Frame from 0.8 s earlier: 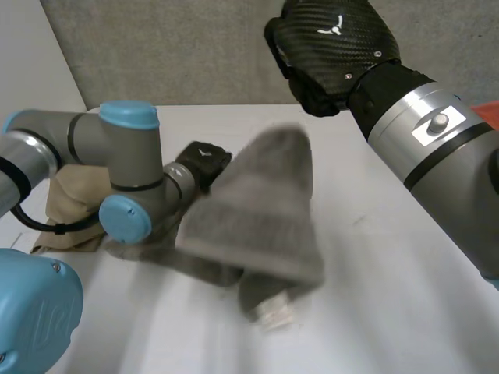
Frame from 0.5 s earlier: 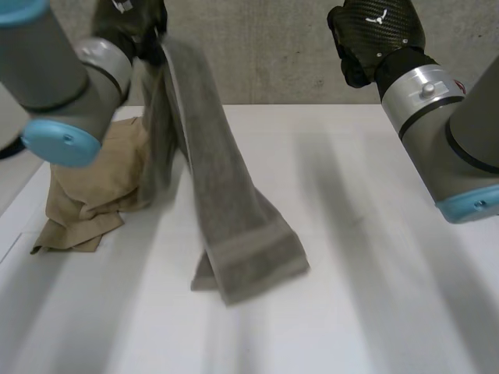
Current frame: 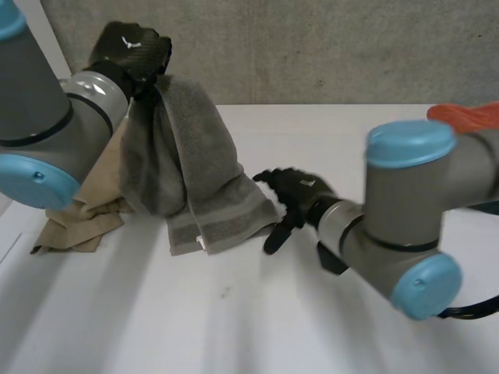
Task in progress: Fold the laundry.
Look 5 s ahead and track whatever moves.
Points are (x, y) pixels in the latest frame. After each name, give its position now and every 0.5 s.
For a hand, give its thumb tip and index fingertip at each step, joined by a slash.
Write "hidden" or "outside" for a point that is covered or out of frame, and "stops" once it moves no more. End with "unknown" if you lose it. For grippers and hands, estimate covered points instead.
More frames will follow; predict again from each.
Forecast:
gray terry towel: (189, 171) (165, 146) (131, 132) (133, 146) (232, 184) (235, 183) (237, 181) (250, 174) (269, 163) (276, 165) (263, 112)
left robot hand: (154, 93)/(162, 74) (148, 81)/(159, 53) (140, 48)/(148, 22) (45, 42)/(56, 19) (131, 132)/(142, 119) (131, 162)/(144, 130) (130, 192)/(145, 140) (111, 185)/(125, 138) (79, 154)/(89, 129) (73, 121)/(82, 107) (85, 64)/(95, 51)
right robot hand: (268, 250)/(254, 178) (199, 230)/(209, 166) (197, 224)/(184, 181) (285, 154)/(279, 138) (353, 108)/(343, 93) (356, 144)/(346, 129) (358, 180)/(350, 164) (387, 173)/(376, 156) (433, 138)/(419, 119) (448, 103)/(435, 85) (441, 51)/(431, 40)

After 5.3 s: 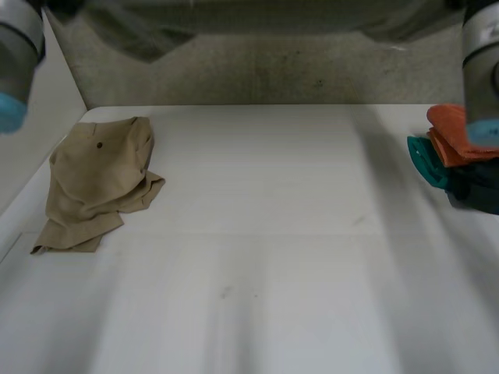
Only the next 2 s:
gray terry towel: (253, 12) (260, 178) (270, 203) (275, 212) (276, 209)
left robot hand: (72, 13)/(80, 2) (117, 206)/(125, 194) (129, 195)/(139, 180) (144, 193)/(161, 165) (162, 198)/(187, 150)
right robot hand: (455, 3)/(445, 0) (408, 208)/(398, 195) (404, 189)/(394, 176) (397, 183)/(383, 156) (386, 186)/(367, 136)

